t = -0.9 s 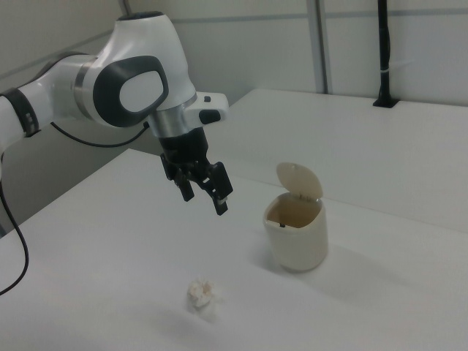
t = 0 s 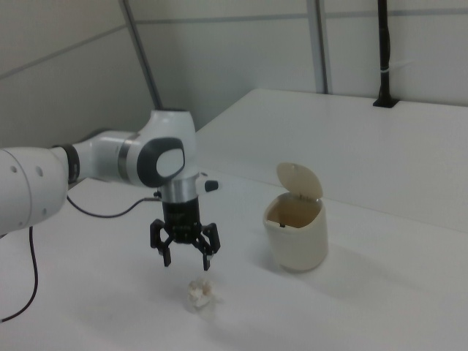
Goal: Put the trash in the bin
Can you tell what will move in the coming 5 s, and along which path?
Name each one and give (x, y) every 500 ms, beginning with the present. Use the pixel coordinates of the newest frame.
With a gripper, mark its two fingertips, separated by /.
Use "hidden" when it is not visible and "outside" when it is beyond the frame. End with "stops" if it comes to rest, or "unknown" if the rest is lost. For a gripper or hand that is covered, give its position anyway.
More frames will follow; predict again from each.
crumpled white paper: (202, 294) (202, 293) (205, 284) (212, 265) (236, 224) (269, 199) hidden hidden hidden hidden hidden
gripper: (207, 269)/(171, 266) (217, 287)/(184, 289) (212, 292)/(195, 293) (218, 262)/(214, 262) (243, 216)/(239, 215) (275, 190)/(273, 189) (291, 187)/(275, 183) (282, 193)/(253, 182) (240, 211)/(212, 199) (223, 209)/(195, 196) (223, 210)/(195, 198)

